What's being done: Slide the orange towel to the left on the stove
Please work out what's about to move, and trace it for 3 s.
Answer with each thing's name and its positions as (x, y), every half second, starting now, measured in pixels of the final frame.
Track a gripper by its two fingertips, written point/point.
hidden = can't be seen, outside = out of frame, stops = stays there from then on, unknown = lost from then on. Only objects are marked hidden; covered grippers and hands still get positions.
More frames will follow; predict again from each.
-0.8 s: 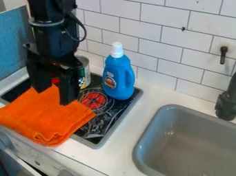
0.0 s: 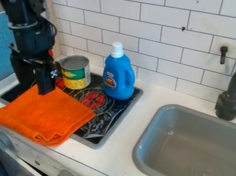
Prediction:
orange towel: (44, 114) (44, 114) (44, 114) (40, 113) (29, 104) (26, 101) (25, 99)
black robot gripper: (27, 84)/(46, 93) (28, 95)/(46, 106) (23, 109)/(42, 121) (19, 112)/(36, 123) (3, 94)/(22, 104) (1, 85)/(21, 94) (0, 67)/(13, 74)

